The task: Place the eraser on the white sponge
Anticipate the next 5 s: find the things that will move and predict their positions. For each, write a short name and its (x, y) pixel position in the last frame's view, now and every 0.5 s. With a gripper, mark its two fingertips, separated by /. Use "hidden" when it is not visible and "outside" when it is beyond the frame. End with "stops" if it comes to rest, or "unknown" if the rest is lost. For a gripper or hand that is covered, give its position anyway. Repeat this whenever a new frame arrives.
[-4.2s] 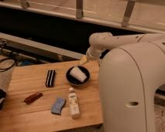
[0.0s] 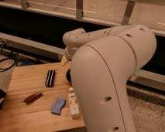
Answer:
robot's right gripper: (63, 66)/(77, 59) (58, 67)/(72, 60) (55, 67)/(69, 60) (54, 62)/(68, 57) (45, 65)/(59, 58) (44, 68)/(58, 61) (43, 70)/(56, 64) (43, 75)/(56, 69) (42, 76)/(55, 70) (42, 77)/(55, 71) (42, 78)/(55, 72)

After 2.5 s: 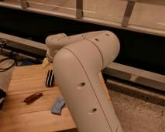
robot's right gripper: (44, 68)/(58, 61) (43, 70)/(56, 64) (43, 75)/(56, 69) (42, 76)/(55, 70) (42, 77)/(55, 71) (42, 78)/(55, 72) (43, 81)/(56, 76) (44, 81)/(56, 76) (44, 80)/(55, 76) (45, 81)/(53, 77) (47, 80)/(51, 79)

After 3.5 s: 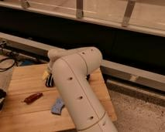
black and white striped eraser: (51, 78) (50, 79) (49, 80) (48, 80) (47, 81) (47, 82) (46, 82) (45, 83) (44, 84) (43, 84) (43, 85)
robot's right gripper: (44, 81)/(56, 76) (44, 80)/(55, 76) (45, 81)/(53, 77) (47, 80)/(51, 79) (43, 82)/(54, 77) (42, 82)/(55, 76) (45, 82)/(51, 78) (45, 82)/(49, 80) (45, 81)/(46, 81) (43, 83)/(44, 82) (42, 83)/(44, 82)

